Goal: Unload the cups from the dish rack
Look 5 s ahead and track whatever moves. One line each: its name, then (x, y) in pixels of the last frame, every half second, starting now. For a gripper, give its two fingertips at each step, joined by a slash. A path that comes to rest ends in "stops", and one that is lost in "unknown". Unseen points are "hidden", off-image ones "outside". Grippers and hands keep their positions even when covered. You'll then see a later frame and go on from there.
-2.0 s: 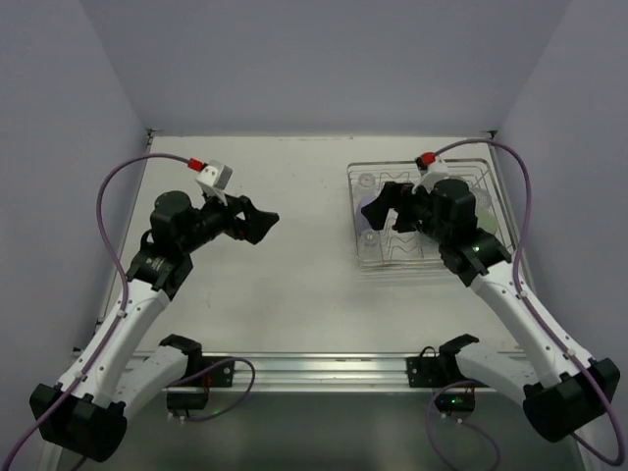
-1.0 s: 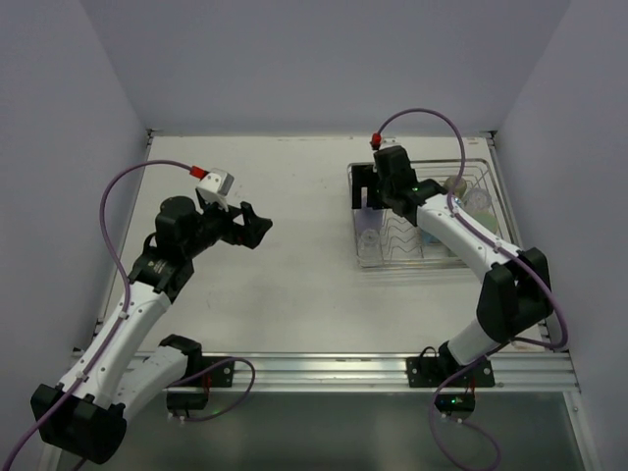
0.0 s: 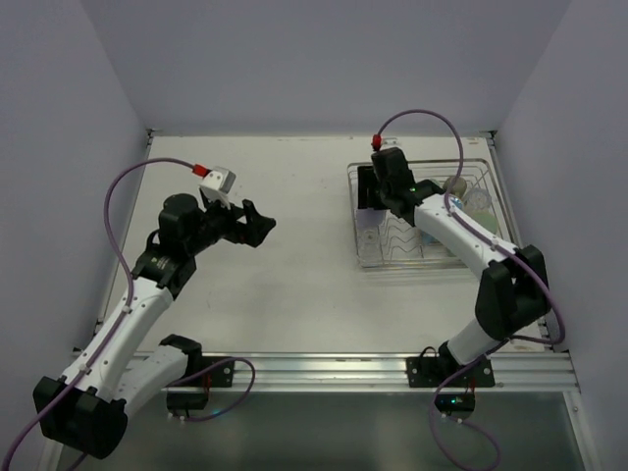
lavender plastic cup: (371, 210) (367, 180) (337, 179) (306, 178) (247, 142) (200, 176) (184, 178) (180, 185) stops
robot's left gripper: (246, 212)/(274, 222) (276, 200)/(292, 207) (298, 201)/(305, 205) (305, 202)/(305, 202) (259, 141)/(259, 141) (206, 189)/(206, 189) (194, 185)/(194, 185) (190, 187)/(194, 186) (177, 183)/(202, 178) (157, 144)/(191, 133) (225, 153)/(253, 148)
robot's right gripper: (362, 198)/(385, 197) (370, 174)/(391, 174) (334, 191)/(342, 189) (328, 196)/(334, 196) (333, 208)/(347, 208) (337, 229)/(358, 224) (336, 231)/(358, 226) (334, 235)/(357, 229) (334, 235)/(358, 229) (349, 231)/(364, 229) (361, 235)/(383, 235)

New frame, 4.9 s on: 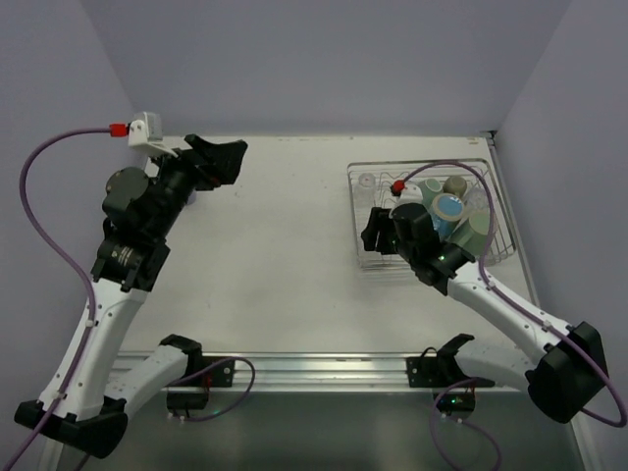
small clear glass: (369, 244) (369, 244) (369, 244) (370, 242) hidden (317, 204) (310, 203) hidden (235, 186) (229, 191) (223, 194)
robot's left gripper: (213, 147)/(244, 142) (240, 161)/(264, 157) (238, 161)/(263, 157) (262, 185)/(286, 185) (283, 199)/(301, 200) (307, 206)/(314, 206) (313, 204)/(313, 204) (276, 166)/(277, 166) (235, 181)/(236, 181) (227, 190)/(227, 190) (220, 191)/(229, 190)
robot's right gripper: (362, 233)/(381, 233) (359, 234)/(381, 235) (359, 233)/(380, 233) (362, 227)/(379, 227) (364, 193)/(380, 194) (332, 185)/(341, 185) (320, 197)/(328, 199) (326, 210)/(343, 210) (335, 223)/(358, 220) stops

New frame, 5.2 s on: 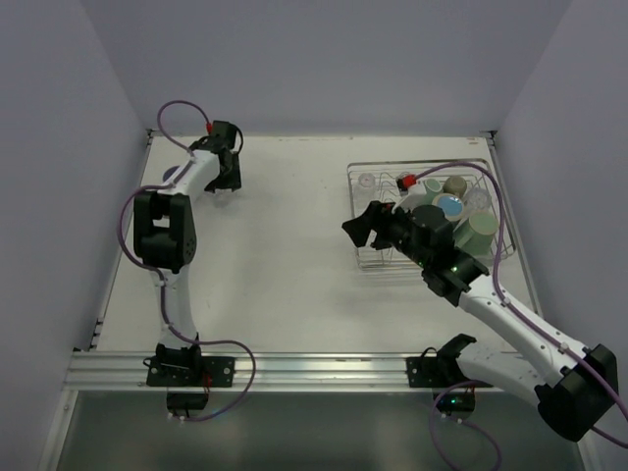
small clear glass: (366, 185) (366, 185) (366, 185) (366, 185) (366, 185) (366, 183) (350, 191) (322, 208) (309, 201) (269, 170) (218, 177)
robot's left gripper: (216, 191)/(232, 189) (215, 135)/(244, 129) (255, 206)/(277, 215) (250, 214)/(273, 225) (250, 215)/(274, 226) (252, 217)/(276, 226) (281, 209)/(295, 213) (311, 216)/(318, 218) (315, 204)/(315, 204) (269, 174)/(270, 174) (223, 172)/(224, 172)
robot's right gripper: (344, 223)/(365, 221) (368, 199)/(375, 199) (361, 181)/(378, 183) (360, 177)/(381, 179) (358, 179)/(378, 180) (365, 180)/(380, 182) (356, 181)/(367, 184) (328, 204)/(332, 206) (321, 205)/(326, 209) (332, 220)/(347, 222) (338, 232)/(358, 230)

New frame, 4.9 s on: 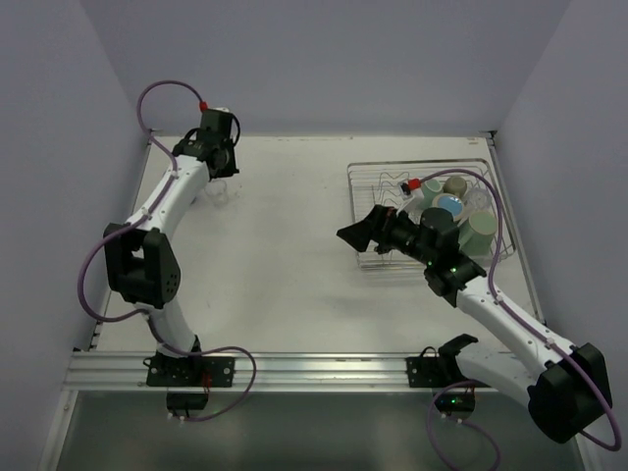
robot's left gripper: (225, 173)/(225, 172) (221, 178)/(222, 178) (223, 182)/(224, 182) (223, 186)/(226, 186) (208, 183)/(233, 182) (215, 123)/(248, 119) (259, 206)/(285, 220) (260, 221)/(286, 237) stops
robot's right gripper: (338, 231)/(358, 230) (340, 234)/(360, 230) (340, 234)/(360, 231) (340, 234)/(360, 231) (341, 234)/(361, 231) (364, 225)/(388, 227) (423, 197)/(457, 210) (434, 196)/(467, 208) (432, 201)/(464, 212) (429, 207)/(461, 217) (428, 208)/(458, 217)

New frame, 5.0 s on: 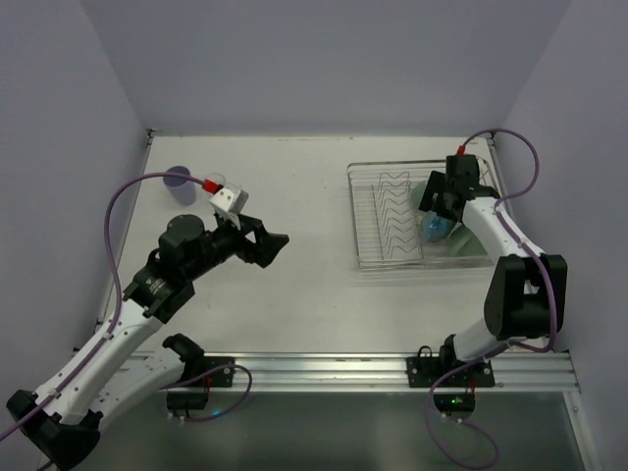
blue butterfly mug: (443, 217) (442, 202) (393, 194) (344, 199) (333, 206) (323, 206) (314, 208) (308, 211) (300, 218) (290, 219) (279, 213)
robot's left gripper: (263, 222)/(288, 238) (266, 224)/(288, 237) (291, 220)/(307, 229) (309, 208)/(323, 213) (319, 206)/(325, 209) (312, 204)/(316, 205) (305, 205)/(308, 207) (301, 208)/(303, 209) (293, 217)/(294, 218) (286, 218)/(287, 219) (275, 211)/(277, 212)
robot's right gripper: (428, 207)/(458, 217) (433, 188)/(464, 200) (379, 183)/(402, 190) (346, 193)/(356, 196) (339, 199)/(345, 203) (330, 196)/(331, 202) (324, 200)/(319, 208) (322, 202)/(313, 208) (323, 207)/(312, 211) (325, 197)/(316, 202) (326, 194)/(324, 200)

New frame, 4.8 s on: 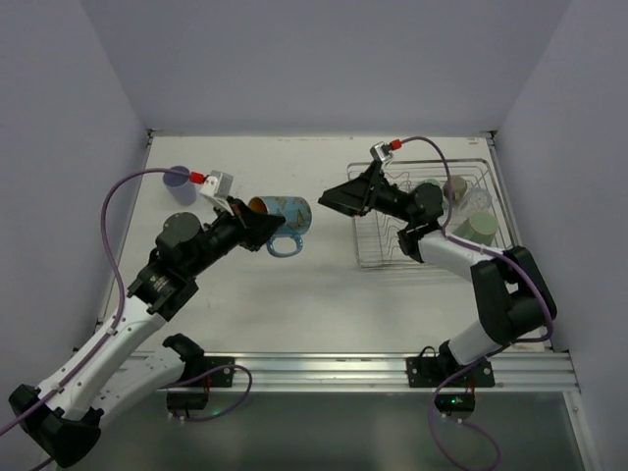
blue butterfly mug: (281, 220) (277, 199) (262, 189) (257, 189) stops
robot's left gripper: (281, 216)/(283, 216) (277, 192)/(279, 193) (272, 172)/(275, 172) (268, 178)/(270, 178) (263, 179)/(273, 179) (256, 150)/(282, 150) (269, 179)/(295, 197) (270, 229)/(292, 249) stops
robot's right gripper: (325, 194)/(319, 200) (335, 195)/(344, 197) (352, 223)/(370, 220) (353, 229)/(371, 225) (354, 229)/(373, 226) (370, 219)/(394, 218) (443, 201)/(475, 219) (469, 220)/(498, 241) (465, 213)/(494, 232) (467, 218)/(490, 232) (468, 209)/(493, 226)

